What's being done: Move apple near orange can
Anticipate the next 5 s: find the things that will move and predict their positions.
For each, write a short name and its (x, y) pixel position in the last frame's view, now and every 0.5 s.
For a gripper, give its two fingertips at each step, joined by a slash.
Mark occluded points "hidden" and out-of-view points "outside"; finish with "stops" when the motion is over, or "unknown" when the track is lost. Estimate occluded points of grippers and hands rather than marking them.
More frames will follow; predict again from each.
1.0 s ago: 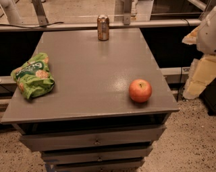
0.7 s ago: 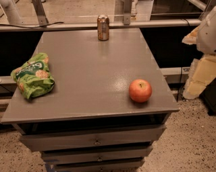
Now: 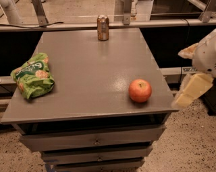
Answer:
red apple: (140, 91) (140, 91) (140, 91) (140, 89) (142, 84) (139, 86) (131, 75) (123, 62) (114, 59) (97, 54) (93, 47)
robot gripper with yellow fingers: (174, 105)/(179, 54) (159, 106)/(170, 61) (148, 101)/(164, 64) (142, 97)/(157, 68) (138, 92)/(144, 79) (135, 94)/(141, 81) (128, 83)/(134, 70) (119, 70)/(125, 58) (110, 68)/(116, 55) (94, 62)/(99, 50) (90, 54)/(96, 44)

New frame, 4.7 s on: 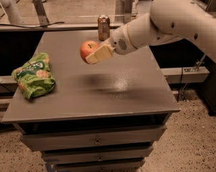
red apple: (91, 52) (94, 44) (98, 36) (105, 36) (111, 37) (111, 35) (111, 34) (109, 35) (103, 38) (106, 38) (111, 36)
robot gripper with yellow fingers: (88, 60)/(93, 49) (92, 51)/(97, 41) (95, 42)/(100, 33) (102, 42)/(107, 33) (107, 43)/(112, 34) (107, 40)/(112, 32) (107, 39)/(113, 31) (105, 39)/(112, 30) (98, 42)/(110, 27) (101, 43)/(115, 28) (112, 45)/(129, 29)

